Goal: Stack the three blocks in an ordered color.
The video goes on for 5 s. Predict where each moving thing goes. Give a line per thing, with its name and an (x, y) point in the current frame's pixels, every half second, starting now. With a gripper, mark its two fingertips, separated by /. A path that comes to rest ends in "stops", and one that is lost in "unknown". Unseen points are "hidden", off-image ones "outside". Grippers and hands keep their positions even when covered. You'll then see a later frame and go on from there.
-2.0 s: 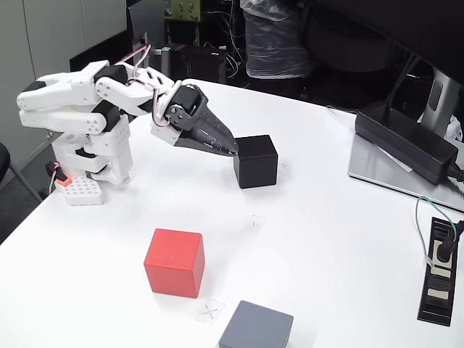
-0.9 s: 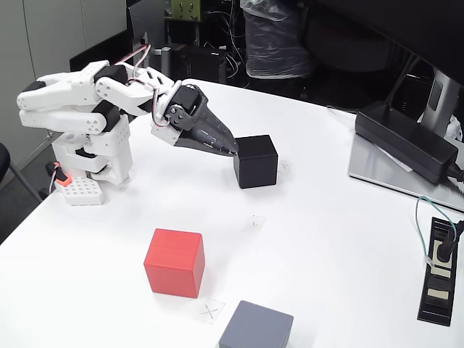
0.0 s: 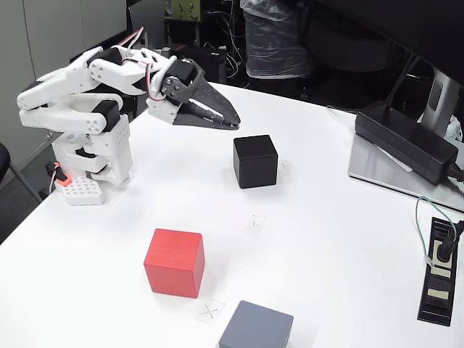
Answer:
gray cube: (256, 336) (256, 336) (256, 336) (256, 336) (256, 337) (256, 337) (257, 338) (257, 334) (257, 326) (240, 294) (220, 256)
gripper: (240, 128)/(241, 127) (237, 110)/(238, 109) (228, 191)/(269, 175) (229, 259)/(286, 268) (213, 292)/(277, 305) (220, 311)/(284, 321) (222, 324)/(284, 334) (229, 335)/(292, 344) (231, 320)/(280, 328) (215, 311)/(269, 318) (191, 245)/(249, 244)

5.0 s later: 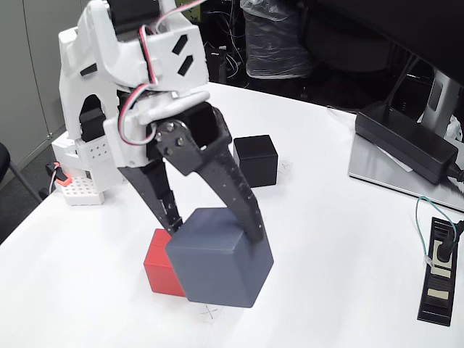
gray cube: (220, 256) (184, 217) (180, 192) (178, 218) (162, 228) (156, 230) (157, 231) (169, 234) stops
gripper: (191, 245)/(249, 244) (160, 206)/(211, 205) (158, 183)/(203, 182) (156, 212)/(200, 213) (140, 219)/(182, 224) (134, 222)/(174, 228) (134, 221)/(185, 228) (178, 156)/(234, 131) (210, 115)/(251, 92) (231, 149)/(275, 138) (243, 164)/(286, 156)

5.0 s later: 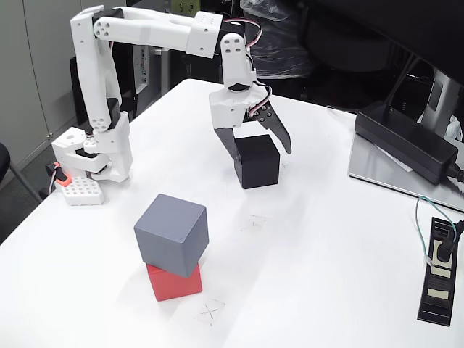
black cube: (257, 162) (264, 159) (268, 159) (253, 143) (239, 127) (218, 109) (190, 108) (162, 107) (149, 90) (148, 117) (162, 167)
gripper: (243, 164)/(286, 156) (244, 159)/(283, 151) (250, 157)/(280, 149) (255, 139)/(289, 127) (232, 118)/(270, 101) (200, 109)/(235, 85) (156, 109)/(184, 85) (148, 111)/(178, 85) (129, 103)/(171, 71) (120, 131)/(171, 102) (132, 174)/(182, 152)

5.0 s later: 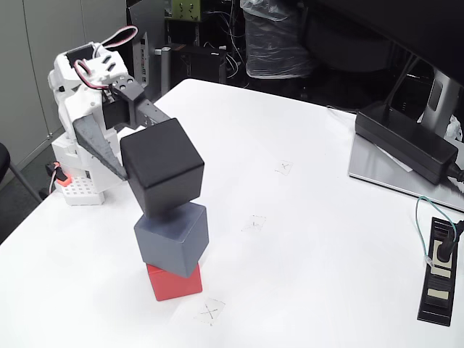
black cube: (162, 167) (168, 184) (172, 192) stops
gripper: (132, 174)/(182, 152) (138, 194)/(187, 172) (141, 201)/(190, 179) (141, 200)/(195, 176) (140, 198)/(197, 173) (118, 111)/(184, 88) (179, 60)/(198, 36) (217, 67)/(217, 67) (231, 158)/(231, 158) (234, 156)/(234, 156) (228, 163)/(228, 163)

